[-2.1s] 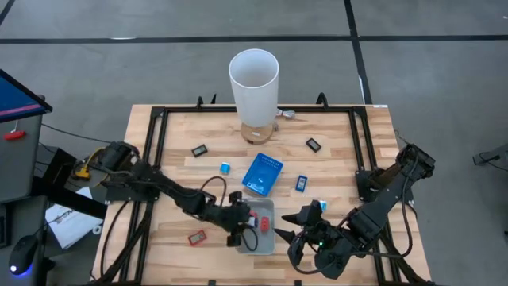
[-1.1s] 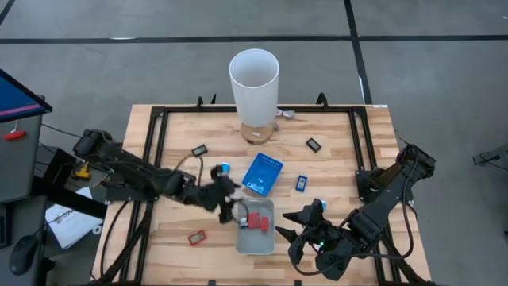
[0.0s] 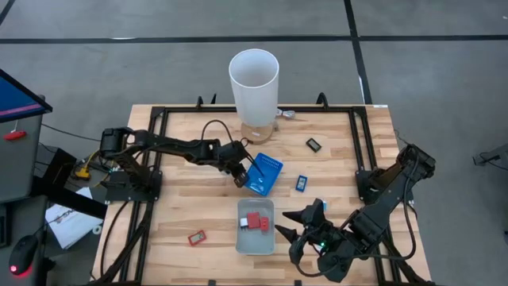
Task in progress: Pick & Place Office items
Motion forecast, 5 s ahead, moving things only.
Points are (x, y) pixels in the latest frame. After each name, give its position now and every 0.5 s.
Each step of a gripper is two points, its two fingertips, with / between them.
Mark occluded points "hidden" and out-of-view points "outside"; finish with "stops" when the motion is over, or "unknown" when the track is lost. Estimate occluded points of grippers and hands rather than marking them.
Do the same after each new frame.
robot's left gripper: (245, 171)/(245, 171) (249, 179)/(249, 179) (247, 183)/(247, 183) (246, 191)/(246, 191) (248, 194)/(248, 194) (220, 202)/(220, 202) (200, 232)/(200, 232) (224, 177)/(230, 181) (219, 162)/(231, 168) stops
robot's right gripper: (275, 225)/(282, 214) (277, 228)/(283, 216) (277, 228)/(284, 216) (280, 231)/(287, 219) (283, 235)/(289, 222) stops

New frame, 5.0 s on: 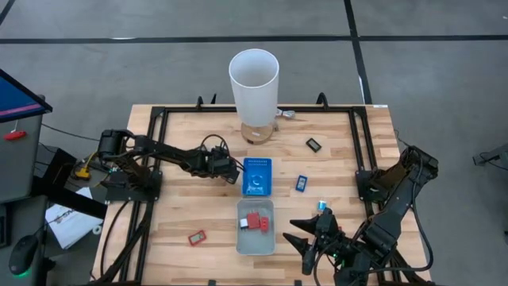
blue wall charger: hidden hidden hidden (237, 227) (247, 218) (249, 213) (250, 218) stops
robot's left gripper: (221, 165)/(227, 168) (223, 171)/(228, 175) (213, 203)/(216, 209) (239, 224)/(240, 230) (247, 215)/(248, 222) (250, 209)/(252, 217) (254, 211)/(255, 221) (239, 220)/(237, 231) (234, 214)/(233, 225) (235, 211)/(235, 222) (238, 210)/(238, 222)
robot's right gripper: (283, 234)/(290, 222) (283, 234)/(289, 223) (282, 232)/(289, 221) (282, 233)/(288, 221) (281, 234)/(287, 222) (281, 234)/(287, 222) (282, 234)/(288, 222) (308, 265)/(317, 260) (294, 259)/(302, 257) (314, 250)/(325, 248) (313, 244)/(324, 242)

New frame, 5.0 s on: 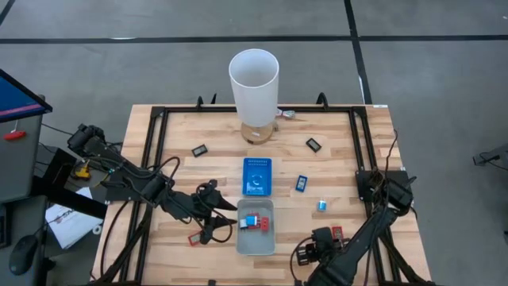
robot's right gripper: (313, 244)/(324, 242) (317, 243)/(328, 241) (313, 241)/(323, 239) (309, 240)/(319, 238) (295, 227)/(306, 226) (294, 212)/(305, 212) (314, 199)/(325, 197) (318, 195)/(328, 198) (305, 201)/(311, 204) (305, 205)/(316, 210) (303, 206)/(315, 211)

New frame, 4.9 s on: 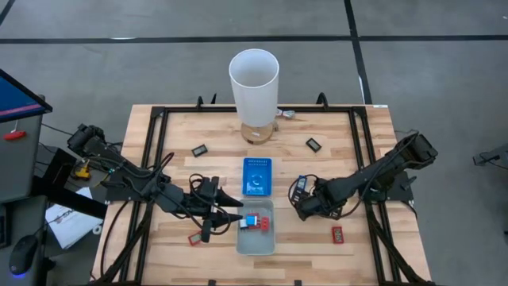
robot's left gripper: (243, 205)/(243, 217) (236, 195)/(234, 207) (231, 191)/(229, 204) (231, 192)/(228, 204) (225, 197)/(223, 209) (210, 208)/(209, 220) (207, 213)/(206, 222) stops
robot's right gripper: (304, 204)/(316, 209) (302, 209)/(314, 214) (303, 206)/(314, 212) (306, 207)/(312, 210) (285, 219)/(291, 219) (267, 225)/(273, 224) (258, 245)/(264, 244) (253, 241)/(260, 240) (253, 239)/(260, 237) (253, 234)/(264, 232) (309, 224)/(323, 225)

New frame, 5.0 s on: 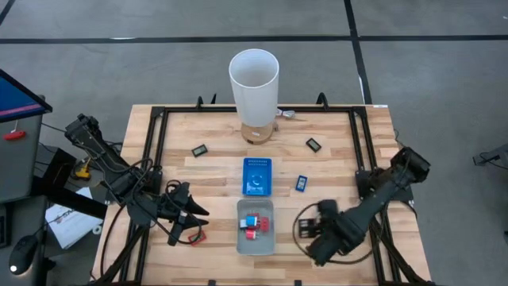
robot's right gripper: (309, 224)/(323, 225) (312, 211)/(325, 213) (316, 209)/(329, 212) (317, 204)/(329, 208) (316, 205)/(327, 209) (318, 205)/(323, 207) (302, 215)/(308, 216) (272, 231)/(278, 230) (251, 248)/(256, 246) (248, 238)/(254, 236) (256, 234)/(262, 232)

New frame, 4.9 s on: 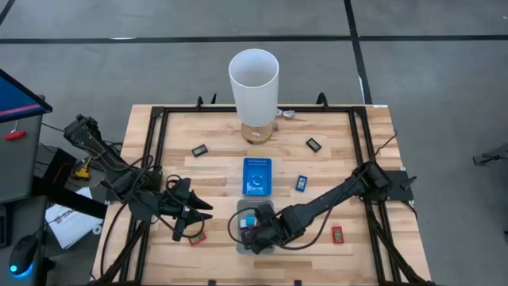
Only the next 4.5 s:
robot's left gripper: (213, 208)/(213, 216) (213, 208)/(213, 216) (213, 208)/(213, 216) (213, 208)/(213, 216) (211, 209)/(211, 217) (202, 215)/(202, 223) (203, 216)/(203, 223) (204, 217)/(204, 224) (205, 217)/(205, 224) (207, 214)/(207, 221)
robot's right gripper: (255, 234)/(261, 232) (255, 233)/(264, 230) (253, 230)/(263, 228) (283, 227)/(295, 223) (325, 248)/(338, 244) (334, 258)/(349, 254) (331, 240)/(344, 238) (334, 236)/(347, 235) stops

